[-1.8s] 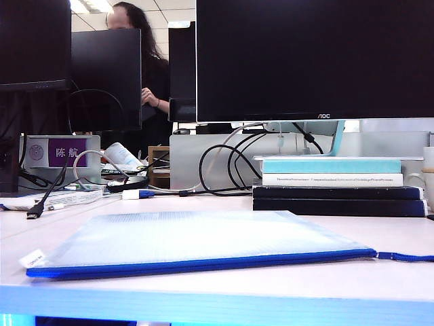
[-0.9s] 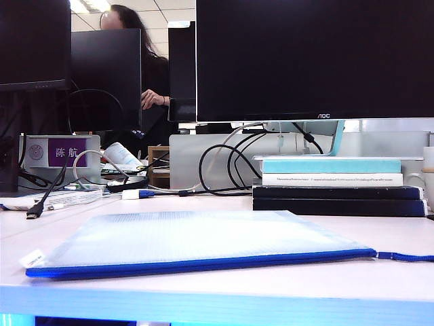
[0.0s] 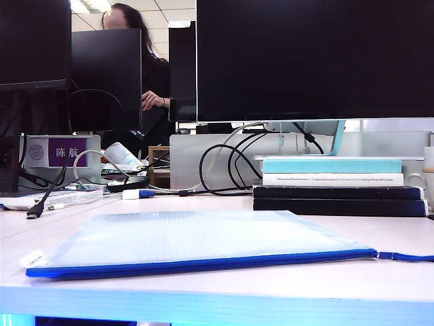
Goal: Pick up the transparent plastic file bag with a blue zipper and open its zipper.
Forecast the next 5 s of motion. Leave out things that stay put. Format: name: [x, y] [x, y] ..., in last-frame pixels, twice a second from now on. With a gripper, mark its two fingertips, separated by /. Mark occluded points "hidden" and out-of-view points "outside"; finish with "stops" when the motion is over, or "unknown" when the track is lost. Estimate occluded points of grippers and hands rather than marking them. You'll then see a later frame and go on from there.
transparent file bag with blue zipper: [195, 240] [195, 240] [195, 240] [195, 240] [195, 240] [172, 232] [151, 202] [153, 142] [142, 131] [132, 123] [132, 128]
robot's left gripper: outside outside [86, 38]/[108, 30] [117, 106]/[135, 97] [126, 106]/[142, 92] [126, 107]/[141, 93] [173, 51]/[191, 13] [207, 10]/outside outside outside [169, 7]/outside
robot's right gripper: outside [384, 74]/[387, 75] [375, 127]/[389, 142] [359, 167]/[374, 185] [348, 225]/[370, 246] [321, 226]/[323, 229] [272, 136]/[273, 139] [239, 14]/[239, 18] outside stops

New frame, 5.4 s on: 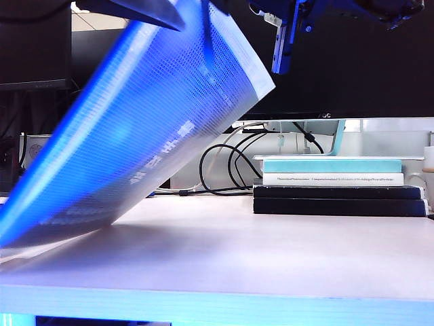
transparent file bag with blue zipper: [129, 126] [138, 139] [141, 149] [134, 144] [132, 144] [147, 132] [159, 126] [166, 128] [180, 139] [193, 146] [243, 177]
robot's left gripper: [181, 20]/[222, 3] [196, 11]/[198, 10] outside [149, 7]/[150, 7] outside outside outside outside [61, 86]/[61, 86] outside outside/[42, 123]
robot's right gripper: outside outside outside outside outside/[270, 13] outside/[261, 17] outside/[233, 10] outside [235, 19]/[236, 21] [283, 44]/[284, 46] [311, 92]/[312, 92]

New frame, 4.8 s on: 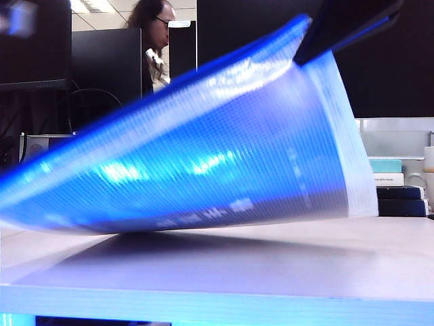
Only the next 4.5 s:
transparent file bag with blue zipper: [199, 150] [267, 201] [258, 232] stops
robot's left gripper: outside [10, 120]/[56, 113] [2, 81]/[54, 79] outside outside outside outside outside outside outside
robot's right gripper: [294, 53]/[295, 55] [342, 143]/[351, 133] [338, 76]/[366, 72] outside outside outside outside outside outside outside

